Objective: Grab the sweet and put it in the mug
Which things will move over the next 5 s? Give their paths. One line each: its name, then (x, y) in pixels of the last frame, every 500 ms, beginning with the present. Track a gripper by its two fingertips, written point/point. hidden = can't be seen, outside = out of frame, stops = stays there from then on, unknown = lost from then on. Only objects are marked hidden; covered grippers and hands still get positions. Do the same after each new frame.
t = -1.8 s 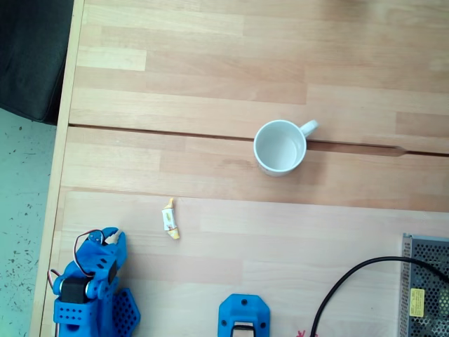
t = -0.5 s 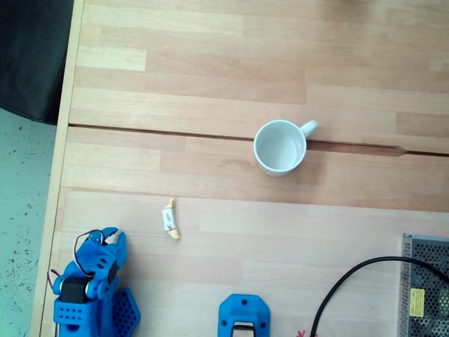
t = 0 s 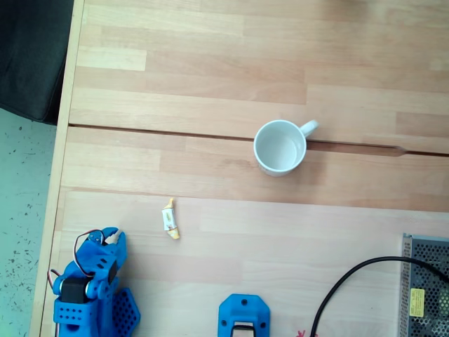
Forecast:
gripper: (123, 228)/(121, 227) (123, 228)/(121, 227) (122, 228)/(120, 227) (114, 217)/(112, 216) (131, 223)/(120, 217) (161, 239)/(145, 234) (169, 232)/(154, 225) (181, 220)/(167, 214) (176, 221)/(162, 215) (177, 221)/(162, 215) (177, 221)/(166, 217)

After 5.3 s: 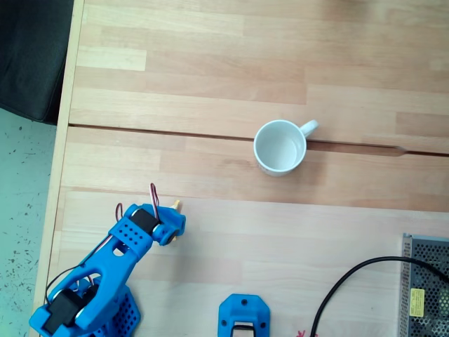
white and yellow wrapped sweet: (172, 220) (175, 203) (199, 186) (223, 168) (248, 157) (274, 153) (283, 150) stops
gripper: (176, 221)/(171, 219) (183, 203)/(178, 200) (190, 186)/(185, 180) (217, 156)/(213, 151) (263, 161)/(260, 155) (294, 150)/(291, 144) (295, 151)/(289, 139) (283, 159)/(281, 155) (182, 188)/(180, 186) (132, 216)/(130, 215) (126, 222)/(123, 222)

